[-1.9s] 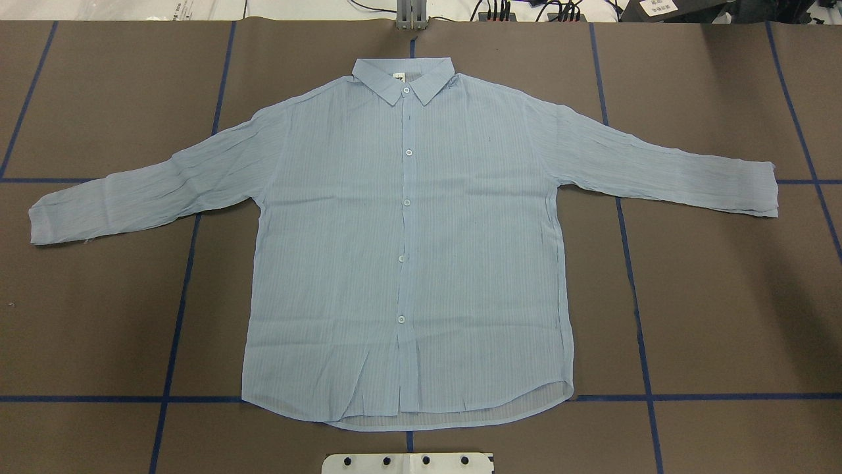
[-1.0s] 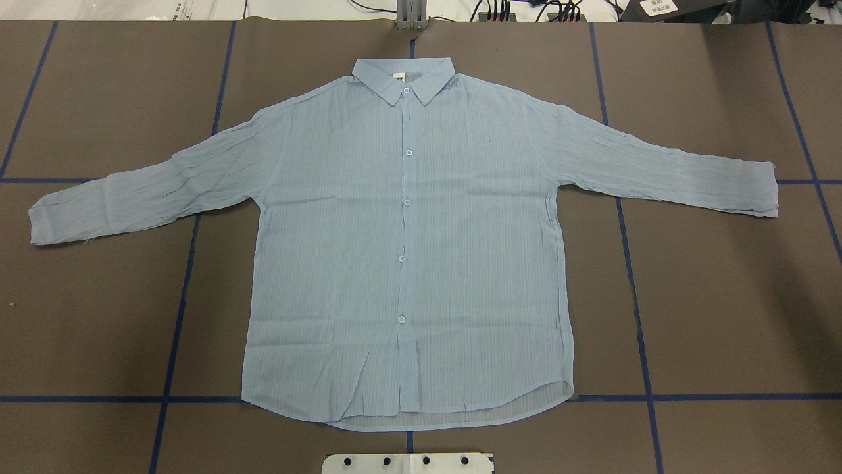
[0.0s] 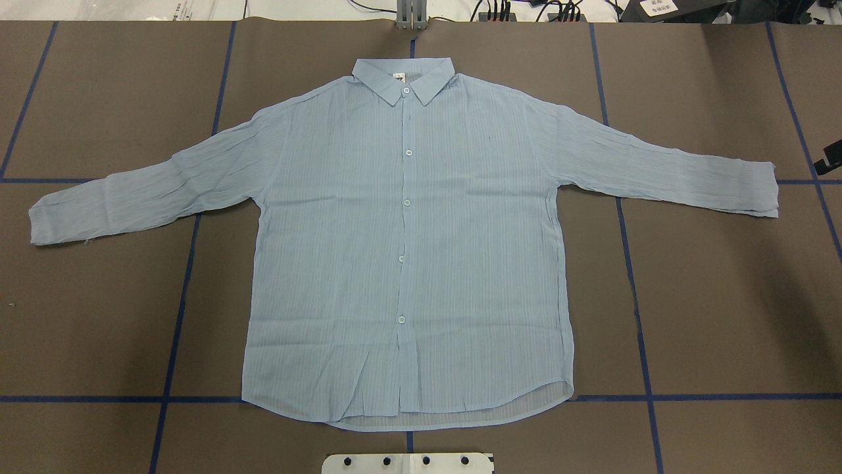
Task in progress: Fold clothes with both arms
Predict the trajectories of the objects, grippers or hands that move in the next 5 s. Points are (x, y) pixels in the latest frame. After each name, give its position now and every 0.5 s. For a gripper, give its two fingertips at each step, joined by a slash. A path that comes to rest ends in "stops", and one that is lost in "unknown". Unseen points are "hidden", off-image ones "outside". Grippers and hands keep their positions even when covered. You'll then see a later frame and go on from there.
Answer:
robot's right gripper: (820, 169)/outside (789, 163)/(832, 161) (775, 162)/(815, 164) (763, 161)/(802, 163) (751, 162)/(789, 163) (750, 167)/(787, 170) (752, 171)/(788, 175) (761, 177)/(776, 178) (763, 178)/(764, 179) (744, 149)/(745, 149) (670, 109)/(670, 109)

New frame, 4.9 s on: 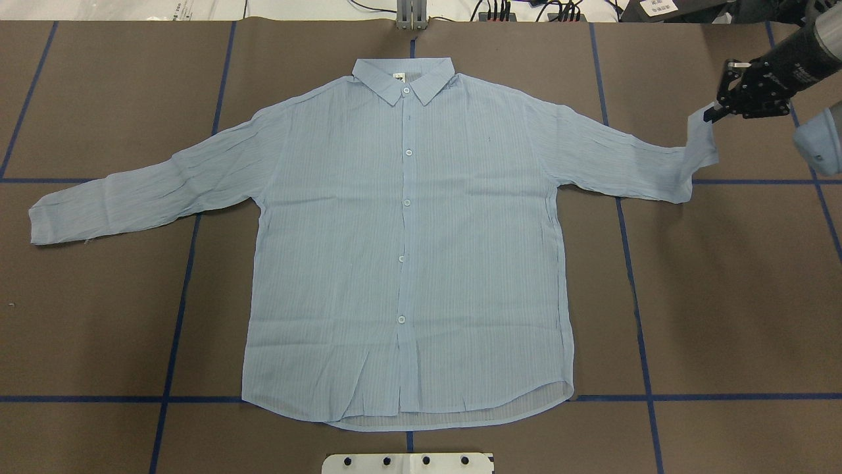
light blue button-up shirt: (404, 236) (394, 240) (386, 244) stops
robot's left gripper: outside outside outside outside outside outside outside outside/(15, 202) (10, 211)/(47, 211) (20, 220)/(53, 220) (29, 229)/(59, 230)
robot's right gripper: (703, 118)/(703, 119) (547, 106)/(547, 106) (395, 121)/(396, 122) (360, 124)/(360, 124) (349, 132)/(360, 140) (348, 115)/(386, 145) (462, 102)/(498, 134) (511, 112)/(549, 139) (513, 114)/(551, 140) stops

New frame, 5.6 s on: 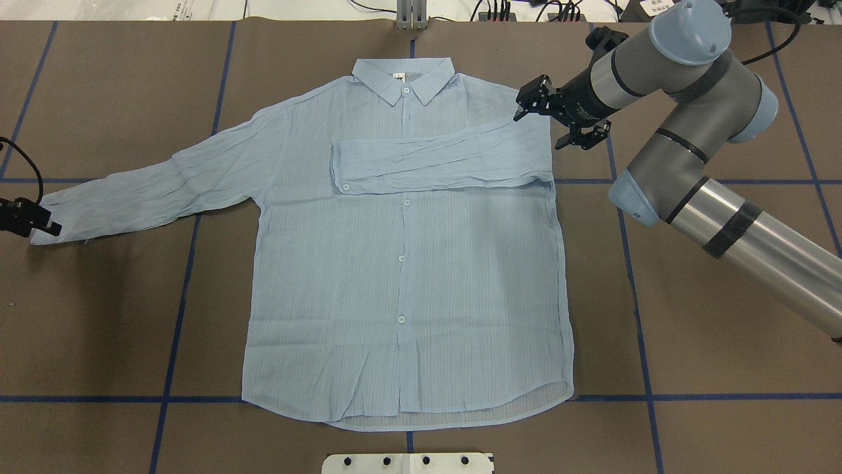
light blue button-up shirt: (384, 245) (385, 245) (385, 245) (388, 245) (397, 246) (407, 249) stops
robot's left gripper: (31, 233)/(59, 233) (26, 240)/(53, 238) (35, 241)/(47, 240) (68, 211)/(69, 211) (183, 127)/(183, 127) (367, 111)/(367, 111) (463, 109)/(463, 108) (492, 139)/(501, 132) (484, 167)/(527, 130) (412, 194)/(455, 164) (348, 194)/(392, 175)
robot's right gripper: (517, 118)/(555, 144) (517, 118)/(555, 144) (522, 119)/(559, 144) (529, 117)/(566, 143) (550, 109)/(587, 136) (584, 113)/(621, 138) (598, 122)/(634, 146) (601, 125)/(637, 148) (590, 129)/(627, 153) (514, 181)/(550, 211) (504, 283)/(543, 314)

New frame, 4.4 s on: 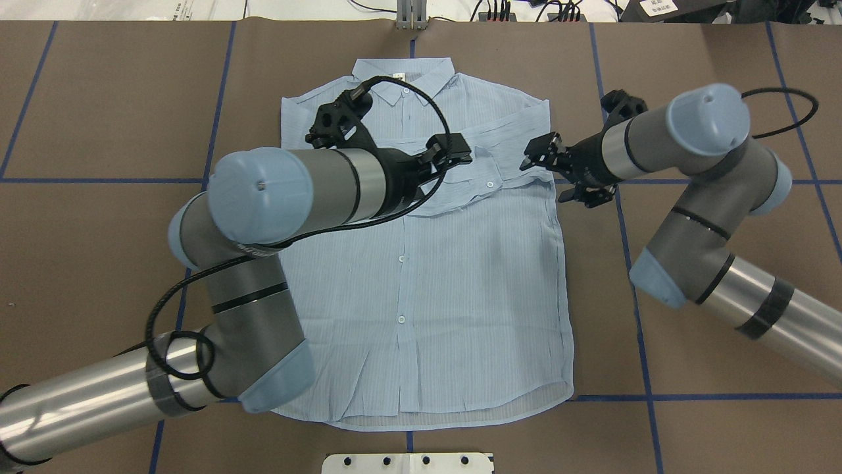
robot's left gripper: (423, 190)/(466, 158) (352, 194)/(396, 175) (320, 212)/(364, 196) (308, 216)/(351, 199) (300, 218)/(343, 201) (294, 218)/(338, 200) (293, 218)/(337, 200) (293, 218)/(337, 200) (292, 220)/(336, 201) (270, 276)/(313, 251) (243, 350)/(284, 330)
robot's right gripper: (523, 170)/(559, 199) (502, 275)/(541, 306) (528, 322)/(568, 358) (561, 355)/(600, 392) (565, 382)/(602, 416) (564, 391)/(598, 420) (552, 378)/(585, 406) (554, 369)/(581, 392) (563, 377)/(570, 383) stops

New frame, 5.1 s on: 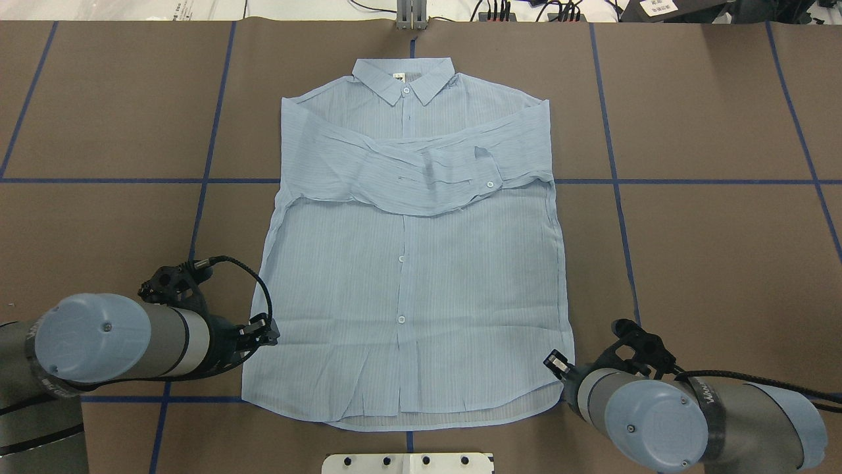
light blue button-up shirt: (410, 252) (410, 252) (410, 252) (410, 252) (410, 252) (410, 252) (411, 252) (414, 257) (417, 262) (419, 262) (416, 226)
robot's left gripper: (240, 356)/(276, 338) (234, 365)/(266, 349) (236, 397)/(269, 380) (234, 408)/(266, 392) (240, 405)/(261, 395) (245, 403)/(257, 397) (254, 400)/(254, 400) (256, 417)/(256, 417) (253, 437)/(254, 437) (264, 387)/(264, 387) (255, 288)/(255, 288)
robot's right gripper: (566, 377)/(567, 377) (565, 376)/(565, 377) (564, 376)/(564, 377) (564, 377)/(564, 377) (566, 376)/(566, 376) (567, 374)/(567, 375) (569, 373)/(569, 373) (586, 373)/(586, 373) (604, 374)/(605, 374) (603, 350)/(603, 350) (581, 276)/(581, 276)

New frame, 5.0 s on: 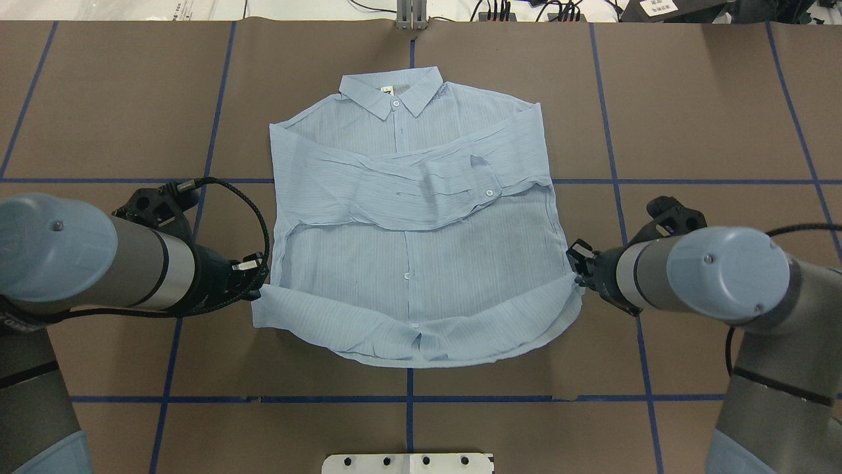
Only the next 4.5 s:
light blue button-up shirt: (416, 226) (414, 204) (413, 188) (411, 180) (410, 176) stops
robot's left gripper: (255, 288)/(255, 288) (247, 216)/(247, 216) (254, 186)/(254, 186) (248, 155)/(248, 155) (259, 142)/(260, 142) (265, 135)/(265, 135) (266, 132)/(266, 132) (262, 133)/(270, 131) (249, 134)/(277, 126) (248, 131)/(276, 123)
robot's right gripper: (581, 277)/(581, 277) (577, 207)/(577, 208) (576, 170)/(576, 170) (569, 150)/(569, 150) (555, 132)/(555, 132) (551, 128)/(551, 128) (552, 126)/(552, 127) (550, 127)/(551, 127) (542, 116)/(546, 119) (530, 92)/(562, 117)

